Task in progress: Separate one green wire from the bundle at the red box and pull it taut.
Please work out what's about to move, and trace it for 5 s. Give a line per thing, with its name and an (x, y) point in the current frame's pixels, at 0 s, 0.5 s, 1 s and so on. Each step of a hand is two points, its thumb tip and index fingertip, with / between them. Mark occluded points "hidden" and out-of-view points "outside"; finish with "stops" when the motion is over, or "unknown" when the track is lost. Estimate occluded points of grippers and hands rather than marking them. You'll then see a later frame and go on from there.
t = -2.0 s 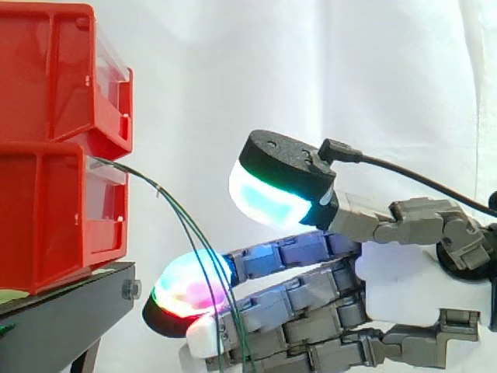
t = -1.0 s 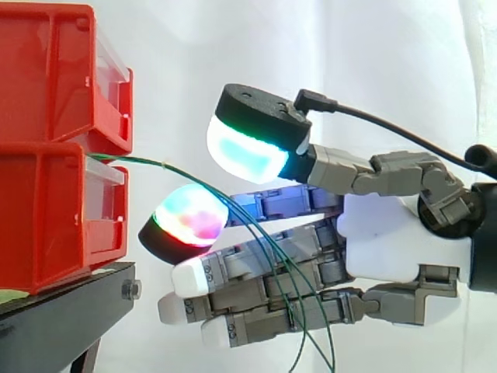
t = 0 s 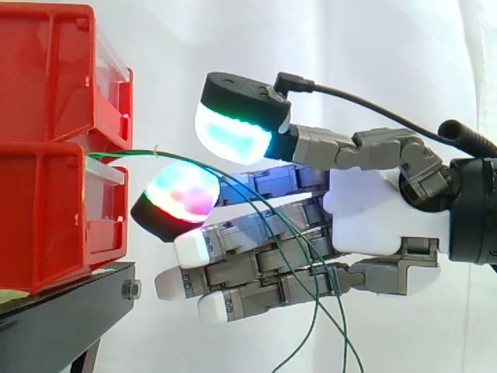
single green wire: (257, 194) (261, 195) (265, 195) (268, 196) (267, 198) (266, 201) (265, 202) (270, 201) (275, 204) (278, 203) (280, 200)
green wire bundle: (248, 198) (248, 199) (248, 199) (247, 200) (246, 202) (245, 203) (239, 208) (245, 205) (238, 206) (233, 209) (230, 211)
five-fingered robot hand: (211, 144)/(175, 176) (209, 148)/(176, 174) (208, 153)/(177, 172) (207, 156)/(179, 171) (210, 156)/(183, 174) (212, 157)/(186, 177) (215, 166)/(189, 179) (222, 157)/(193, 176) (227, 178)/(195, 178) (227, 173)/(202, 177) (224, 160)/(210, 176)

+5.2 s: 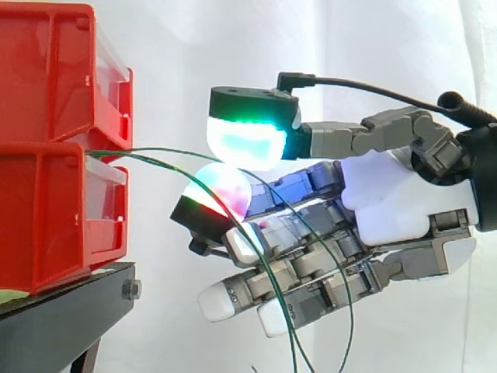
single green wire: (281, 199) (287, 200) (301, 192) (311, 186) (306, 205) (297, 218) (299, 202) (315, 207) (318, 211) stops
green wire bundle: (228, 212) (229, 212) (243, 210) (238, 214) (216, 226) (207, 232) stops
five-fingered robot hand: (224, 155)/(213, 175) (224, 157)/(217, 176) (234, 149)/(233, 168) (242, 145)/(244, 164) (248, 173)/(250, 191) (251, 192)/(252, 210) (248, 172)/(249, 191) (273, 184)/(273, 202) (279, 191)/(279, 209) (279, 194)/(278, 212) (280, 196)/(278, 214)

